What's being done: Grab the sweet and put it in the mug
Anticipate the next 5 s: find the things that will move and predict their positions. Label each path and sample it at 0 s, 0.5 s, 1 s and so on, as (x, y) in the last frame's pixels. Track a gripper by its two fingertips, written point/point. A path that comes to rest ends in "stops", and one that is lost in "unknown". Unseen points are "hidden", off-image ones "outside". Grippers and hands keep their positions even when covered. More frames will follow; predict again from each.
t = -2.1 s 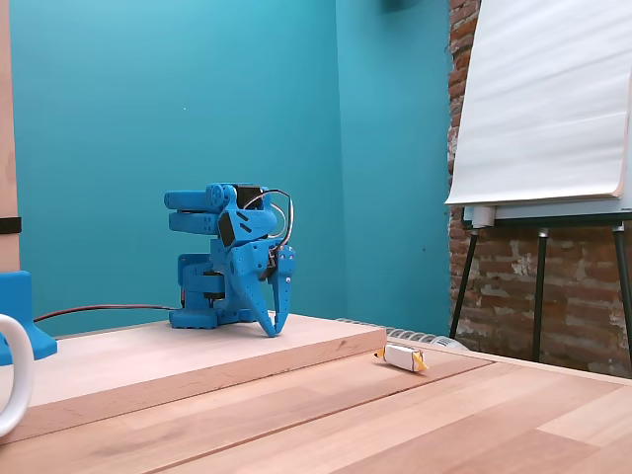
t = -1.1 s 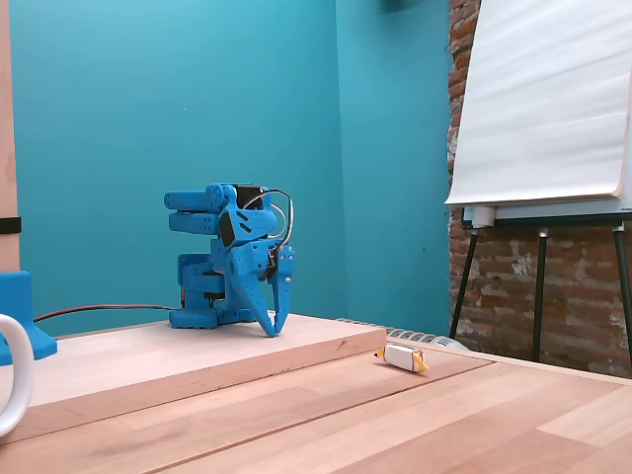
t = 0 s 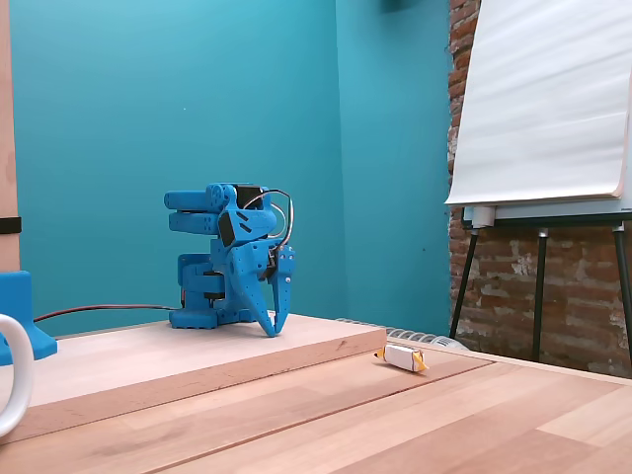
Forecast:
white printed mug: (8, 375) (8, 375) (8, 375) (46, 373) (84, 371) (115, 369) stops
blue gripper: (273, 336)/(278, 333) (273, 336)/(278, 333) (273, 336)/(278, 333) (273, 336)/(278, 333) (273, 336)/(278, 333) (273, 336)/(278, 333) (273, 336)/(278, 333) (280, 324)/(285, 321) (291, 304)/(296, 301) (303, 283)/(308, 280) (337, 290)/(355, 287)

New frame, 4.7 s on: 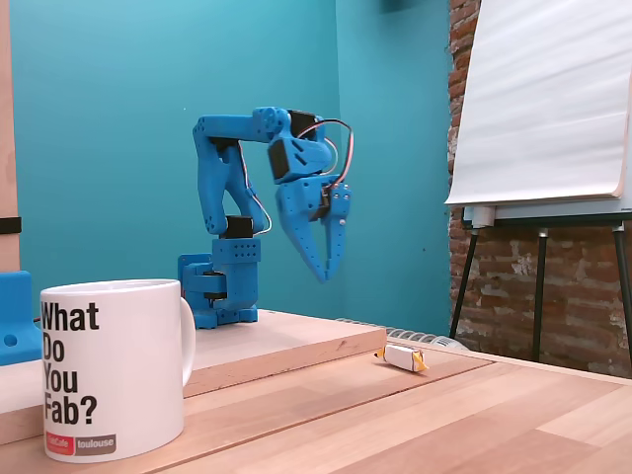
white and yellow wrapped sweet: (402, 357) (402, 357) (402, 357) (402, 357) (402, 357) (402, 357) (402, 357) (398, 358) (391, 342) (395, 255) (355, 203)
blue gripper: (323, 282)/(329, 279) (346, 294)/(373, 291) (385, 312)/(429, 305) (381, 324)/(423, 318) (376, 337)/(417, 331) (379, 353)/(421, 346) (388, 366)/(430, 357) (390, 372)/(425, 364) (392, 354)/(413, 347) (397, 261)/(418, 253) (354, 206)/(376, 198)

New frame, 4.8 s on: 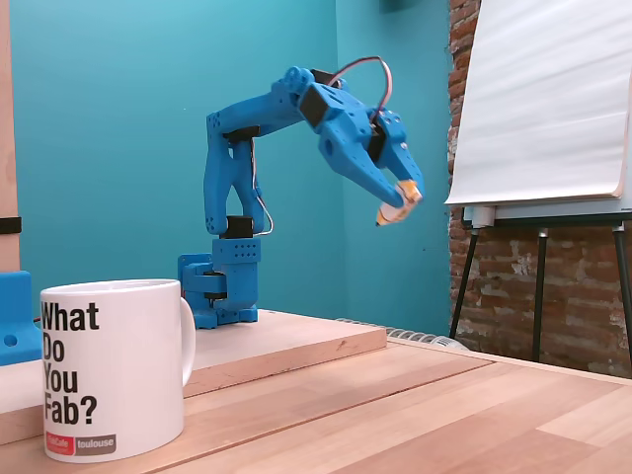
white and yellow wrapped sweet: (398, 202) (291, 205) (184, 207) (150, 212) (135, 233) (90, 198) hidden hidden hidden hidden hidden
blue gripper: (400, 205)/(421, 197) (285, 208)/(309, 200) (171, 211)/(197, 204) (136, 218)/(161, 211) (122, 241)/(148, 235) (74, 206)/(97, 196) (65, 203)/(86, 193) (69, 213)/(87, 203) (72, 222)/(89, 213) (205, 232)/(212, 226) (244, 265)/(249, 260)

